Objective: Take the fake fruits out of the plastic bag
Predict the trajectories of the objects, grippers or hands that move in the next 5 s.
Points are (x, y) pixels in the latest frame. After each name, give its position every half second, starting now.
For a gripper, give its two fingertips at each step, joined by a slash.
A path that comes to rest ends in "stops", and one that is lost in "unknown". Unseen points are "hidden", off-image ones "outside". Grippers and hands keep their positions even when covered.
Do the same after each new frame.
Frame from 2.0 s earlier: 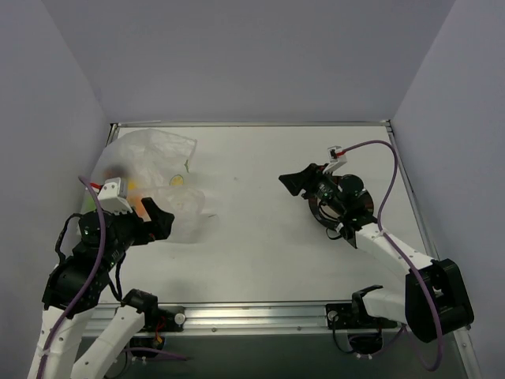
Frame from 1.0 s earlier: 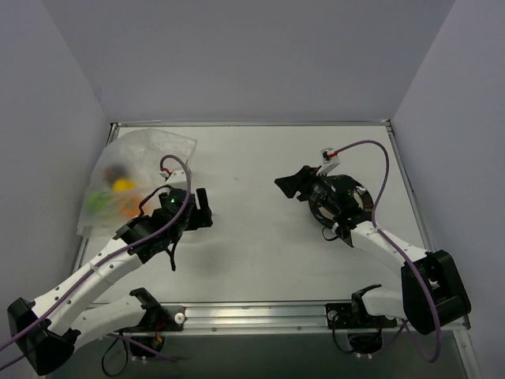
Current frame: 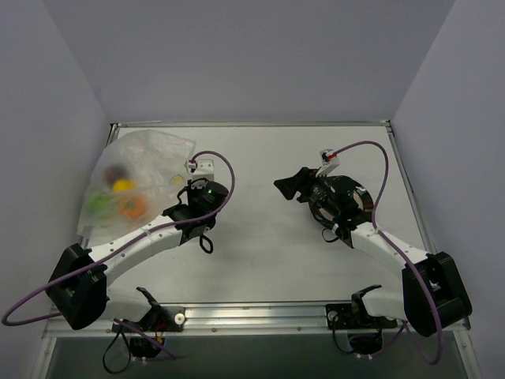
translucent plastic bag: (140, 186) (148, 187) (191, 195) (191, 210) (194, 210) (194, 210) (192, 214) (192, 215) (192, 214) (189, 217) (189, 217)
orange persimmon: (133, 207) (133, 207) hidden (189, 235) (189, 235) (189, 235) (188, 234) (188, 235) (188, 237) (185, 244) (185, 244)
yellow pear: (124, 187) (132, 190) (179, 205) (193, 211) (193, 211) (193, 211) (193, 215) (192, 216) (192, 216) (189, 220) (189, 220)
dark red apple: (116, 174) (124, 177) (172, 192) (194, 196) (194, 197) (194, 197) (195, 199) stops
green striped toy melon: (97, 203) (106, 205) (151, 217) hidden hidden hidden hidden (152, 221) stops
robot's left gripper: (203, 194)/(205, 194) (210, 197)/(210, 197) (216, 208)/(216, 208) (167, 223)/(167, 223) (173, 227)/(173, 227) (171, 228)/(171, 228) (163, 238)/(163, 238) (167, 249)/(167, 249) stops
robot's right gripper: (275, 182)/(286, 181) (269, 185)/(284, 184) (253, 186)/(268, 183) (229, 198)/(234, 195) (211, 210)/(214, 209) (207, 202)/(207, 201) (203, 243)/(206, 241) (197, 232)/(214, 220) (178, 233)/(202, 221) (173, 250)/(197, 237) (172, 245)/(192, 234)

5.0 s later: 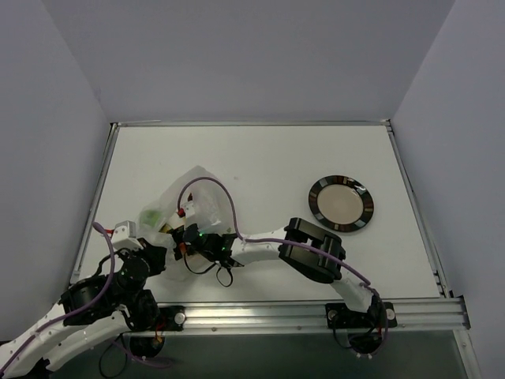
translucent plastic bag: (189, 217) (192, 216) (197, 217) (199, 218) (199, 218) (199, 218) (196, 217) (194, 214) (193, 213) (197, 213) (199, 212)
orange persimmon: (185, 244) (190, 232) (236, 198) (310, 188) (342, 204) hidden (345, 207) stops
yellow pear: (189, 220) (195, 216) (196, 216) (197, 216) (197, 216) (197, 216) (197, 216) (197, 216) (196, 215) (192, 214) (204, 207)
robot's left gripper: (167, 248)/(167, 248) (169, 246)/(169, 246) (174, 233)/(174, 233) (181, 227)/(181, 227) (181, 230)/(181, 230) (182, 234)/(182, 234) (173, 232)/(173, 232) (168, 235)/(168, 235) (172, 239)/(172, 239) (171, 240)/(171, 240) (177, 233)/(177, 233)
robot's right gripper: (172, 245)/(192, 234) (181, 239)/(198, 227) (193, 233)/(206, 217) (301, 168)/(321, 173) (332, 192)/(350, 203) (326, 179)/(346, 190) (206, 220)/(210, 217) (190, 224)/(204, 217) (186, 221)/(211, 213) (190, 220)/(206, 213) (197, 219)/(214, 209)

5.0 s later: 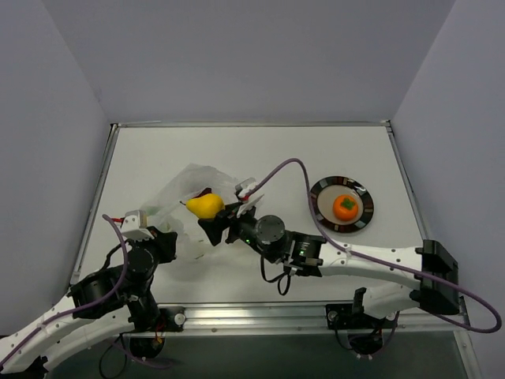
yellow pear: (204, 206) (311, 186) (326, 196) hidden (327, 196) stops
robot's right gripper: (201, 218)/(217, 208) (300, 195)/(317, 199) (312, 203)/(328, 211) (311, 193)/(333, 206) (245, 201)/(250, 199) (199, 231)/(203, 228) (187, 210)/(211, 200) (186, 194)/(211, 190) (194, 205)/(207, 200) (191, 214)/(205, 206) (183, 200)/(208, 194)

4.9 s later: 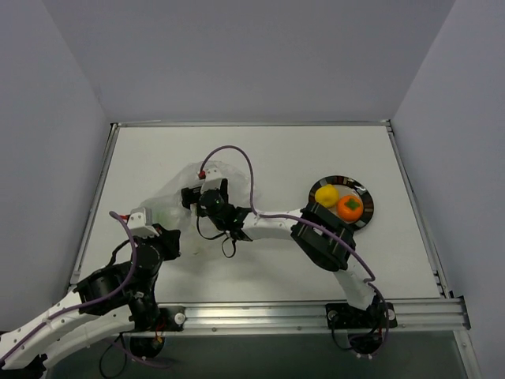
translucent plastic bag: (200, 208) (201, 206) (204, 211) (211, 219) (216, 226) (215, 225) (212, 226) (211, 226) (212, 225) (216, 224) (227, 214)
dark red apple: (201, 191) (202, 190) (204, 196) (201, 210) (212, 217) (207, 220) (206, 220) (207, 220) (208, 220) (211, 219) (231, 210)
green striped toy melon: (157, 219) (157, 219) (160, 217) hidden hidden hidden (166, 223) (166, 223) (166, 223) hidden (204, 216)
robot's right gripper: (182, 201)/(207, 195) (188, 195)/(207, 193) (195, 206)/(210, 201) (193, 217)/(207, 209) (207, 228)/(222, 219) (209, 225)/(232, 212) (193, 221)/(217, 209) (196, 222)/(218, 212) (199, 220)/(217, 212) (202, 225)/(218, 213) (226, 214)/(239, 202)

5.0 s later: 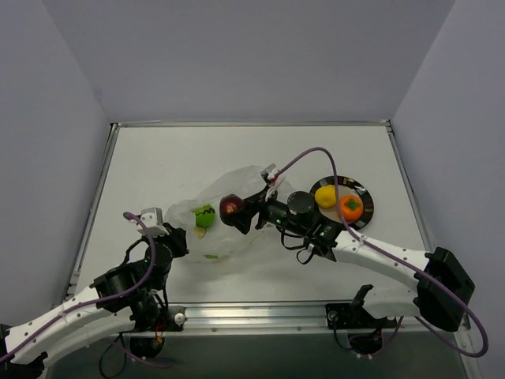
translucent plastic bag: (228, 213) (227, 213) (226, 213) (227, 214) (228, 215) (228, 215) (228, 215) (227, 215) (222, 217) (218, 218) (215, 218)
dark red apple: (233, 209) (225, 219) (217, 211) (289, 189) hidden hidden hidden hidden (329, 212) stops
green striped toy melon: (204, 216) (188, 210) (182, 207) (184, 207) (182, 208) (181, 208) (181, 208) (181, 208) (180, 210) (179, 209) (175, 207)
robot's right gripper: (225, 215)/(238, 204) (217, 222)/(229, 215) (206, 216)/(216, 204) (278, 185)/(297, 186) (315, 209)/(334, 218) (321, 206)/(340, 216) (317, 204)/(340, 215) (314, 200)/(325, 204) (245, 218)/(248, 216) (209, 227)/(209, 227) (181, 222)/(200, 211)

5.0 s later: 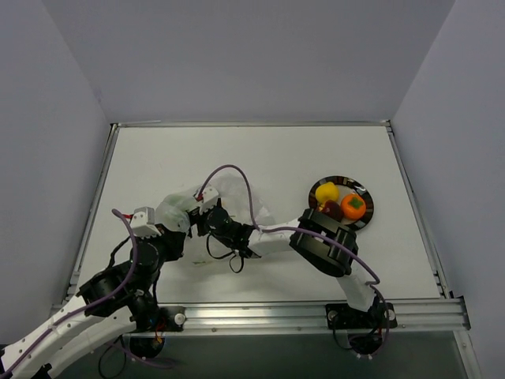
translucent plastic bag: (215, 218) (205, 212) (202, 209) (202, 208) (204, 208) (202, 210) (193, 208) (197, 209) (199, 206) (194, 204) (196, 203)
green striped toy melon: (175, 207) (170, 208) (164, 207) (166, 207) (169, 208) (163, 203) (164, 202) (180, 207) (198, 219) (212, 213) (291, 179)
robot's left gripper: (185, 231)/(185, 231) (193, 233)/(193, 233) (191, 233)/(191, 233) (186, 229)/(186, 229) (182, 225)/(182, 225) (179, 231)/(179, 231) (183, 234)/(183, 234) (183, 235)/(183, 235) (185, 227)/(185, 227) (187, 217)/(187, 217) (186, 206)/(186, 206)
robot's right gripper: (178, 222)/(199, 210) (165, 222)/(185, 209) (162, 216)/(169, 211) (183, 220)/(185, 219) (196, 223)/(196, 223) (165, 214)/(186, 202) (152, 217)/(172, 205) (167, 220)/(182, 211) (185, 234)/(200, 222) (201, 224)/(219, 212) (273, 177)/(295, 177)

